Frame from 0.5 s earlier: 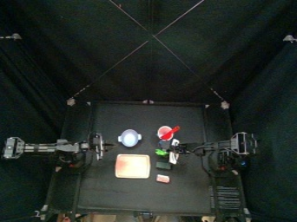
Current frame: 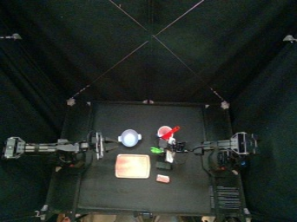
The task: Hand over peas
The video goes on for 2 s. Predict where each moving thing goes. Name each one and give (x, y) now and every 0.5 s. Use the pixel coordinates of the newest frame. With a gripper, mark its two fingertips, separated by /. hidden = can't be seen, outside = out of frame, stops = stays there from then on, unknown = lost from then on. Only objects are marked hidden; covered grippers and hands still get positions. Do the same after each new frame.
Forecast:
green pea pod: (157, 151) (151, 147) (149, 147) (148, 147) (146, 147)
left gripper: (119, 142)/(119, 147) (125, 138)/(123, 153) (131, 140)/(130, 153) (138, 142)/(137, 152) (143, 143)/(142, 151)
right gripper: (158, 152)/(159, 149) (153, 150)/(154, 146) (152, 150)/(152, 146) (150, 150)/(151, 146) (149, 150)/(149, 146)

